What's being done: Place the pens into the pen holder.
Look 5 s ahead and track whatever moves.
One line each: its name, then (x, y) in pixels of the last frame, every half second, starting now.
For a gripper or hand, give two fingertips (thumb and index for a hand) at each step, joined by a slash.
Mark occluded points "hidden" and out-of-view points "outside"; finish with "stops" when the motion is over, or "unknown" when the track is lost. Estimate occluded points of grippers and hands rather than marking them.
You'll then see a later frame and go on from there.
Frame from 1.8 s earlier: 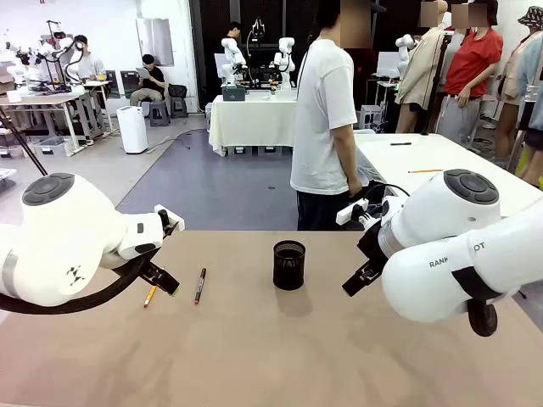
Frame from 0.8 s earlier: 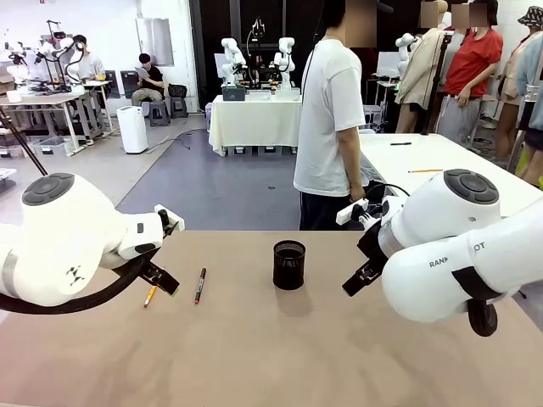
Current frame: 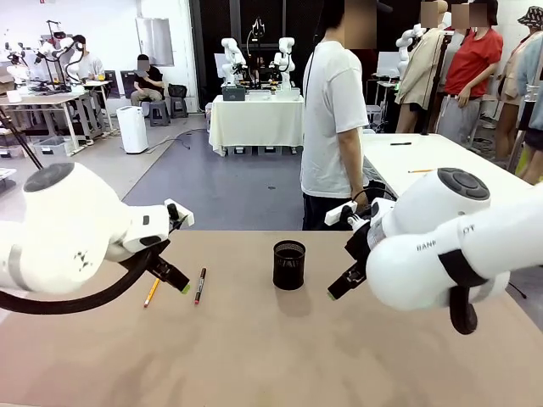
hand on the left: (367, 205)/(362, 210) (365, 207)/(361, 212) (364, 207)/(360, 212) (363, 207)/(359, 212) (362, 206)/(358, 211) (362, 205)/(358, 210) (363, 204)/(359, 209) (365, 203)/(360, 208) (360, 204)/(356, 209) (354, 205)/(350, 210) (350, 205)/(345, 210)
robot's left gripper: (184, 289)/(158, 271) (178, 252)/(161, 235) (133, 200)/(123, 180) (101, 184)/(93, 163) (90, 171)/(79, 152) (87, 156)/(75, 139) stops
robot's right gripper: (359, 277)/(332, 296) (376, 247)/(354, 261) (412, 199)/(397, 210) (454, 159)/(442, 165) (481, 136)/(469, 144) (486, 135)/(474, 145) (486, 134)/(474, 144) (485, 135)/(473, 145) (452, 190)/(427, 201) (439, 250)/(409, 260) (431, 256)/(401, 263)

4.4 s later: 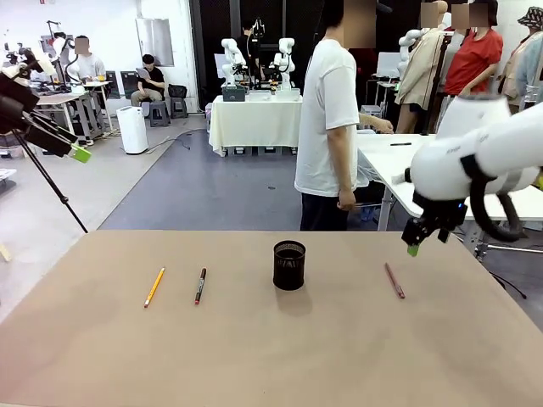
mauve pen: (395, 280) (395, 280) (395, 280) (395, 280) (395, 280) (395, 280) (397, 281) (376, 249) (346, 207) (314, 165) (312, 171)
black marker with red end: (400, 144) (400, 144) (400, 144) (387, 138) (374, 137) (378, 135) hidden hidden hidden hidden hidden
hand on the left: (355, 205)/(350, 210) (350, 205)/(346, 210) (346, 205)/(342, 209) (359, 185)/(358, 190) (376, 148)/(378, 153) (381, 136)/(383, 142) outside outside outside outside outside
hand on the right: (386, 132)/(394, 132) (389, 138)/(396, 138) (391, 143)/(399, 144) (382, 138)/(389, 139) (367, 137)/(372, 140) (371, 132)/(376, 136) outside outside outside outside outside
robot's right gripper: (441, 242)/(411, 252) (430, 255)/(400, 262) (425, 259)/(394, 265) (412, 268)/(381, 272) (407, 271)/(379, 274) (398, 273)/(385, 274) (391, 273)/(387, 273) (383, 255)/(380, 255) (336, 195)/(334, 195) (308, 150)/(307, 150) (309, 153)/(308, 154)

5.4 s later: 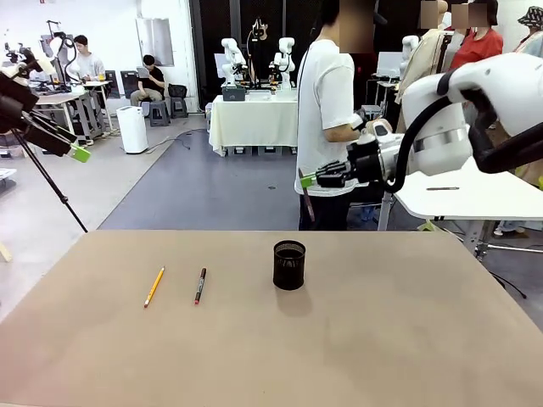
mauve pen: (306, 195) (290, 218) (284, 231) (287, 254) stops
black marker with red end: hidden hidden hidden hidden hidden (341, 148) (347, 154) (350, 164) (345, 175) (323, 195) (300, 215)
orange-yellow pencil: hidden hidden hidden hidden hidden hidden (348, 160) (350, 164) (353, 170) (351, 172) (349, 173)
dark brown pen: (443, 188) (443, 188) hidden hidden hidden hidden (346, 161) (349, 165) (352, 171) (350, 173) (348, 175)
hand on the left: (384, 121)/(390, 127) outside outside outside (384, 134)/(390, 138) (343, 144)/(343, 150) (326, 157)/(323, 164) (328, 161)/(326, 171) (333, 161)/(332, 175) (315, 180)/(314, 191) (297, 198)/(296, 208)
hand on the right: outside outside outside outside (378, 130)/(386, 134) (346, 141)/(351, 147) (345, 154)/(345, 161) (350, 162)/(345, 169) (351, 167)/(343, 174) (349, 168)/(342, 177) (347, 169)/(341, 180)
robot's right gripper: (301, 181)/(301, 182) (285, 205)/(285, 207) (278, 219)/(278, 220) (280, 215)/(280, 222) (299, 192)/(300, 202) (320, 187)/(321, 196) (324, 191)/(327, 200) (389, 159)/(405, 168) (434, 144)/(451, 156) (454, 128)/(454, 144) (452, 129)/(452, 144)

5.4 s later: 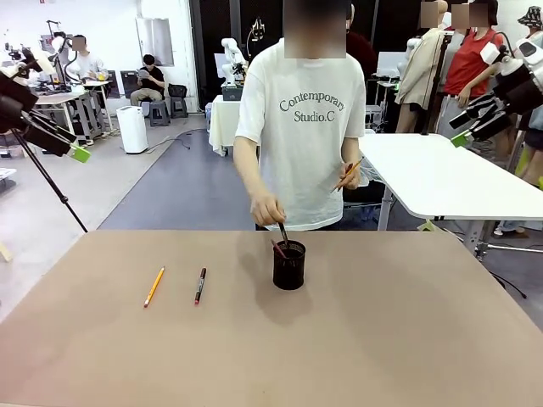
black marker with red end: (283, 231) (281, 245) (281, 252) stops
orange-yellow pencil: (347, 175) (336, 179) (320, 177) (311, 181) (294, 185) (289, 209) (287, 238) (283, 248) stops
dark brown pen: (346, 176) (339, 176) (324, 176) (322, 181) (336, 179) (335, 181) (330, 183) (324, 182) (312, 188) (290, 204) (287, 236)
hand on the left: (283, 213)/(282, 221) (281, 201)/(288, 204) (304, 162)/(306, 171) (311, 164)/(305, 169) (290, 163)/(285, 169) (286, 188)/(280, 193) (285, 219)/(280, 223) (305, 179)/(299, 190) (305, 176)/(303, 182) (284, 183)/(280, 189) (286, 219)/(281, 224)
hand on the right: (345, 170)/(339, 182) (337, 172)/(332, 184) (319, 173)/(313, 185) (316, 177)/(312, 189) (330, 174)/(331, 185) (331, 175)/(331, 184) (328, 178)/(325, 185) (322, 178)/(317, 184) (322, 178)/(318, 185) (332, 181)/(329, 189) (338, 185)/(336, 193)
robot's left gripper: (86, 157)/(74, 139) (91, 158)/(77, 140) (124, 210)/(102, 189) (140, 237)/(117, 218) (138, 233)/(114, 214) (147, 235)/(116, 221) (156, 258)/(124, 249) (169, 268)/(138, 262) (170, 270)/(139, 263) (172, 278)/(141, 272) (169, 278)/(143, 273)

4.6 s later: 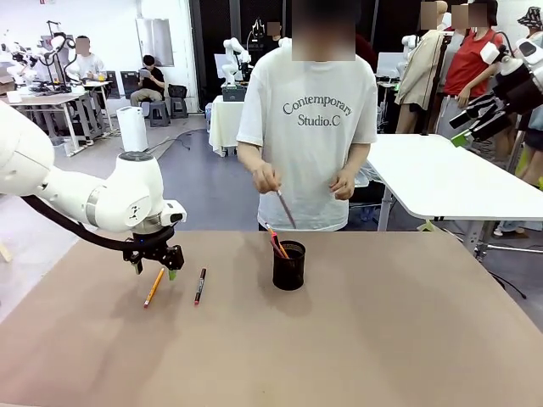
yellow pencil with eraser: (154, 287) (154, 287) (154, 287) (151, 287) (152, 277) (165, 250) (168, 218) (175, 208) (207, 204) (245, 203) (278, 201)
dark brown pen: (285, 207) (288, 243) (287, 254) stops
hand on the left: (279, 184)/(276, 190) (288, 227)/(283, 232) (288, 187)/(284, 192) (267, 215)/(262, 221) (262, 212)/(259, 218) outside outside outside outside outside outside
hand on the right: (334, 181)/(331, 190) (339, 186)/(338, 193) (347, 207)/(346, 216) (357, 225)/(360, 232) (355, 223)/(358, 232) outside outside outside outside outside outside
robot's left gripper: (171, 278)/(141, 272) (168, 278)/(145, 273) (162, 276)/(155, 275) (159, 276)/(156, 276) (161, 268)/(159, 268) (180, 237)/(178, 237) (180, 198)/(179, 198) (183, 188)/(183, 187) (187, 182)/(187, 181) (242, 176)/(242, 175) (286, 186)/(286, 185)

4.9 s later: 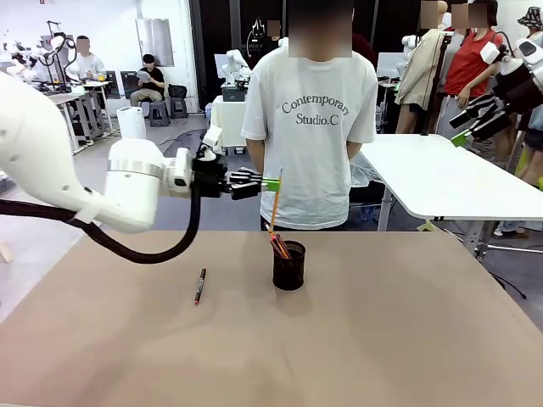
yellow pencil with eraser: (276, 201) (288, 201) (288, 203) (291, 218) (293, 250) stops
robot's left gripper: (280, 186)/(280, 185) (291, 187)/(291, 186) (291, 190)/(291, 189) (293, 205)/(293, 204) (296, 212)/(297, 207) (293, 214)/(296, 201) (289, 216)/(294, 200) (289, 217)/(294, 201) (277, 205)/(277, 191) (257, 219)/(243, 204) (233, 244)/(212, 236)

